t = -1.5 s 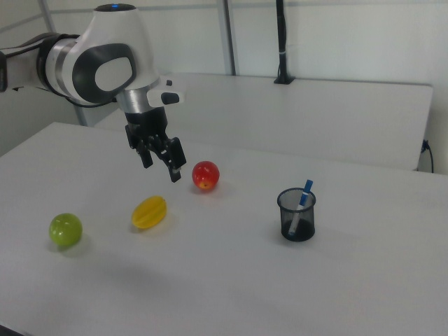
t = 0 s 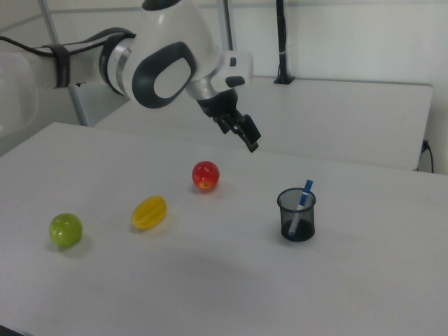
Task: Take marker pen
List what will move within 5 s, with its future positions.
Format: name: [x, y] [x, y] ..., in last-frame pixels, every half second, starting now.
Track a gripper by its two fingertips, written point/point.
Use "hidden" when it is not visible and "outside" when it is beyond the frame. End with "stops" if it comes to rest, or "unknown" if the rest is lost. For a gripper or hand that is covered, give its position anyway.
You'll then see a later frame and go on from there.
blue and white marker pen: [300, 207] [300, 207] [300, 207] [300, 207] [301, 208] [301, 209] [302, 209] [303, 209] [286, 188] [268, 167] [249, 148]
gripper: [254, 148]/[228, 132] [288, 165]/[263, 150] [304, 173]/[284, 162] [317, 185]/[304, 178] [315, 186]/[309, 183] [315, 186]/[309, 183] [315, 187]/[309, 184] [316, 187]/[311, 185] [320, 165]/[315, 163] [311, 110]/[305, 109] [263, 122]/[258, 120]

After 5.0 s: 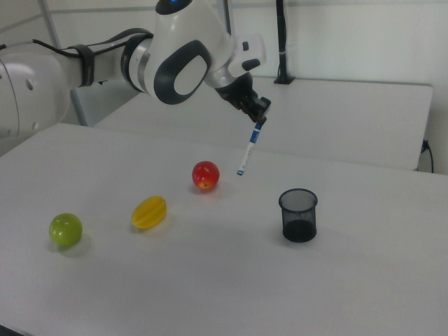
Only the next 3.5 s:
blue and white marker pen: [251, 146] [210, 184] [181, 214] [176, 228] [171, 241] [169, 241] stops
gripper: [266, 121]/[261, 119] [209, 163]/[204, 161] [195, 201]/[190, 199] [187, 224]/[182, 222] [189, 225]/[179, 223] [201, 192]/[173, 186] [185, 164]/[156, 154] [170, 170]/[140, 160]

